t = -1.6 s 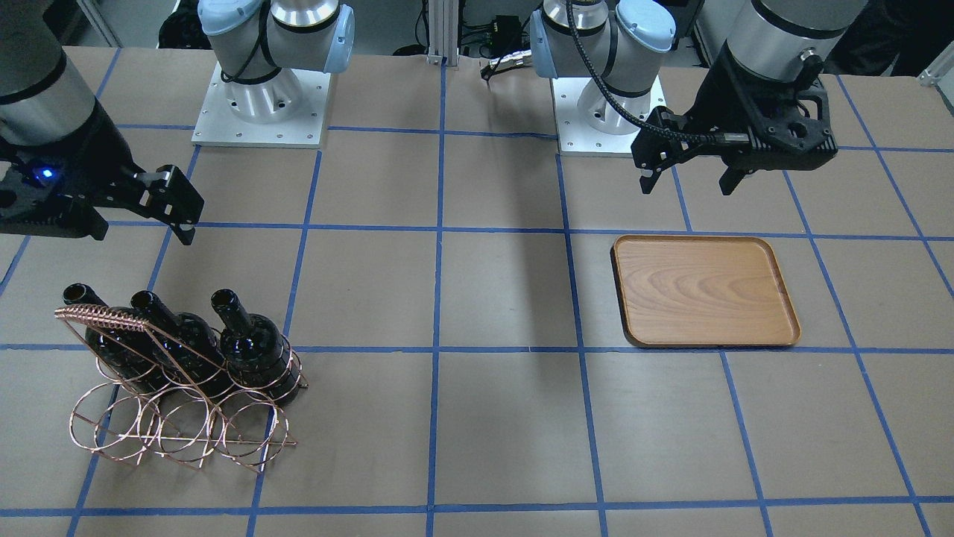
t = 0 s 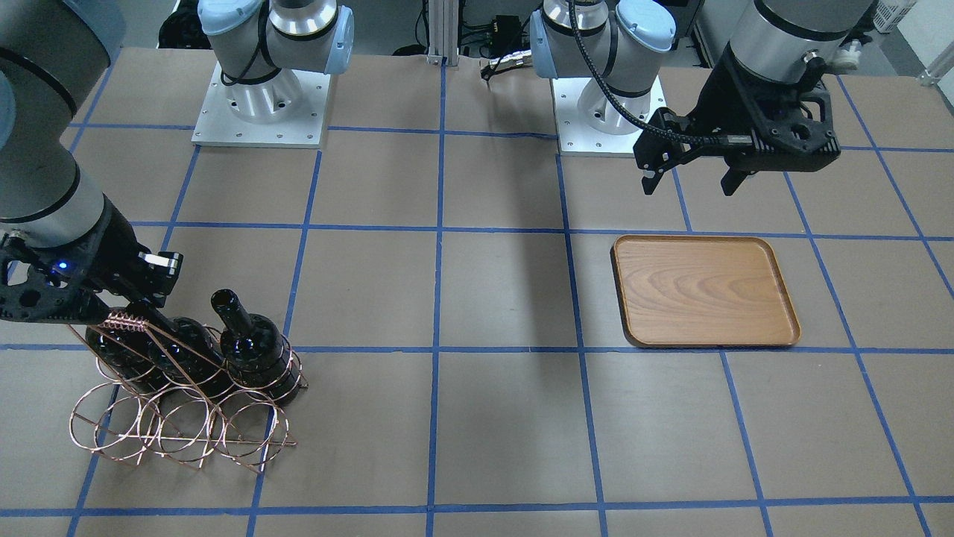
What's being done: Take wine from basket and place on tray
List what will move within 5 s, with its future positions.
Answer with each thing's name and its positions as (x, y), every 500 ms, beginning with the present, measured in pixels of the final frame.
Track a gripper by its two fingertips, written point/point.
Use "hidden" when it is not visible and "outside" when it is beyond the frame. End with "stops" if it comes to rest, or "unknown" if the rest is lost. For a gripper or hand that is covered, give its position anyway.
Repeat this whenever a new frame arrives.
dark wine bottle: (188, 346) (188, 346) (188, 346) (188, 346) (188, 346) (188, 346) (190, 309) (192, 268) (204, 232) (303, 245) (402, 257)
robot's right gripper: (161, 300)/(141, 300) (148, 300)/(136, 300) (172, 302)/(116, 300) (172, 328)/(107, 323) (165, 330)/(122, 327) (157, 325)/(129, 323) (128, 294)/(98, 291) (102, 232)/(69, 228) (176, 180)/(147, 177) (295, 175)/(271, 170) (408, 208)/(386, 202)

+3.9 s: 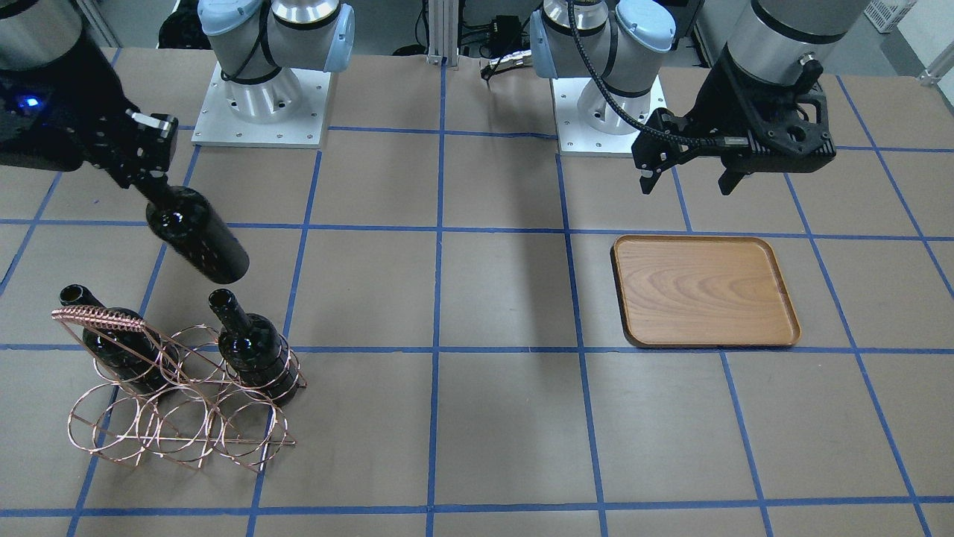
dark wine bottle: (194, 231) (293, 244) (392, 256) (452, 263) (465, 265) (478, 267) (486, 268) stops
robot's left gripper: (720, 189)/(648, 188) (720, 189)/(648, 188) (720, 188)/(648, 187) (719, 187)/(647, 187) (720, 187)/(648, 187) (724, 187)/(652, 187) (725, 187)/(653, 188) (724, 190)/(651, 191) (720, 193)/(648, 193) (715, 193)/(644, 193) (666, 195)/(597, 196)
robot's right gripper: (164, 186)/(134, 182) (284, 173)/(259, 168) (398, 205)/(376, 199) (474, 221)/(451, 214) (495, 220)/(474, 214) (497, 219)/(474, 212) (510, 222)/(454, 207) (409, 234)/(337, 214) (243, 232)/(161, 216) (199, 218)/(116, 206) (205, 213)/(123, 203)

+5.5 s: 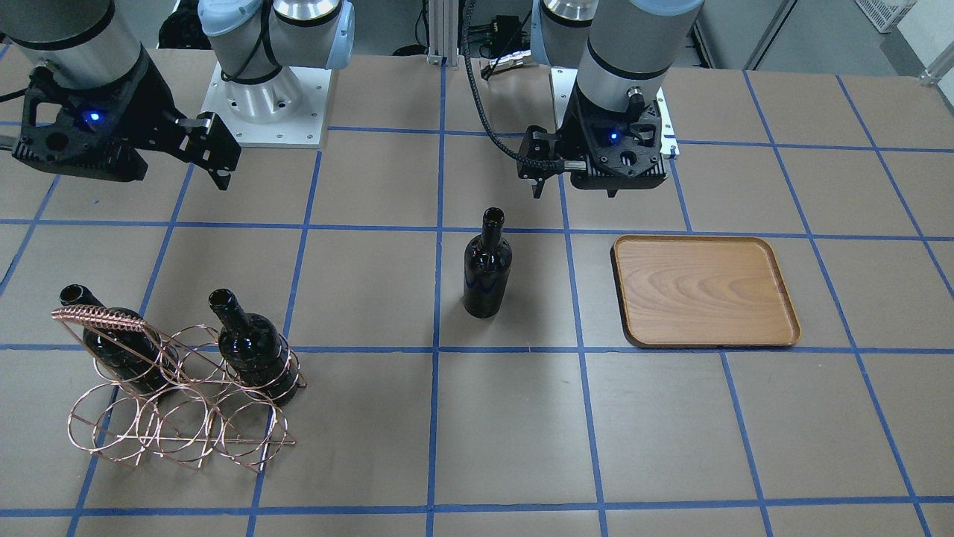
dark wine bottle: (486, 268) (486, 268) (486, 268) (486, 268) (486, 268) (490, 265) (499, 257) (507, 250) (565, 247) (649, 247) (722, 247)
robot's left gripper: (608, 191)/(540, 192) (563, 201)/(497, 202) (530, 226)/(466, 228) (521, 232)/(463, 234) (516, 232)/(467, 234) (505, 233)/(476, 234) (506, 226)/(484, 227) (539, 205)/(517, 206) (624, 183)/(602, 182) (712, 182)/(692, 179) (766, 206)/(746, 204)

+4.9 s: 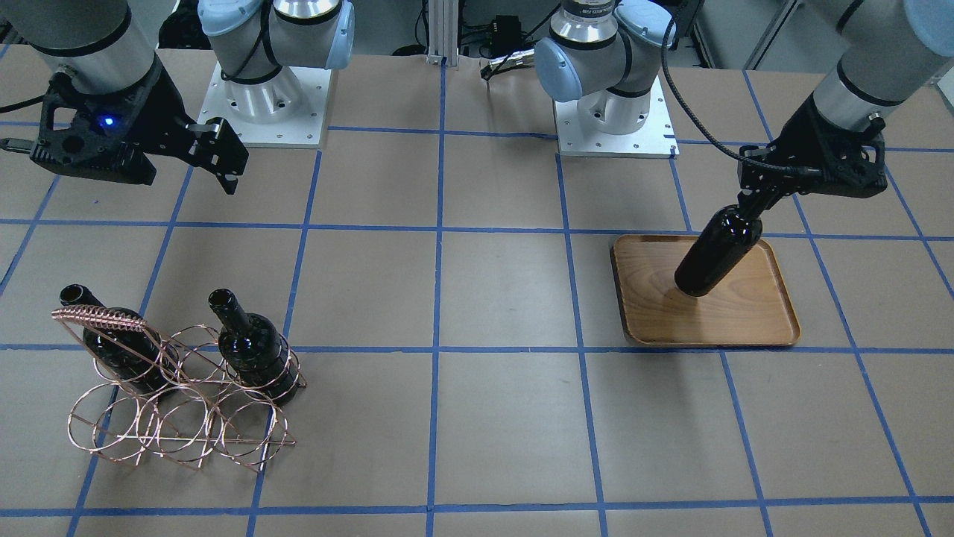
robot's left gripper: (760, 204)/(740, 202) (777, 213)/(758, 211) (771, 213)/(752, 211) (782, 211)/(750, 209) (828, 202)/(774, 201) (839, 190)/(775, 191) (781, 185)/(711, 188) (745, 180)/(676, 185) (708, 168)/(642, 173) (709, 185)/(640, 189) (723, 207)/(650, 211)

